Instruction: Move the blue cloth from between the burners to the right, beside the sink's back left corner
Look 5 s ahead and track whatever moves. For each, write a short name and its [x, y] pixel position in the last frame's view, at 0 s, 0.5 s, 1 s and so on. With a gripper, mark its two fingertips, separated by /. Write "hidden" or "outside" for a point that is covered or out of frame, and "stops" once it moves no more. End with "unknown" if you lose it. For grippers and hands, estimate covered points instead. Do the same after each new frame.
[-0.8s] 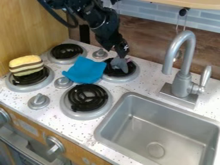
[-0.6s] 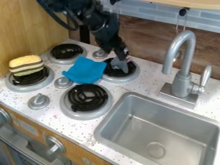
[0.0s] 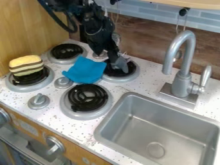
blue cloth: [85, 71] [85, 71] [85, 71] [85, 71] [85, 70] [84, 73] [84, 76] [87, 73] [105, 78] [114, 82] [115, 83]
black robot gripper: [98, 55]/[113, 63] [80, 56]/[96, 62] [73, 63]/[88, 69] [72, 72]/[86, 77] [72, 73]/[86, 78] [72, 75]/[86, 79] [71, 77]/[85, 81] [75, 76]/[89, 79] [92, 80]/[106, 85] [100, 80]/[115, 86] [101, 76]/[115, 83]

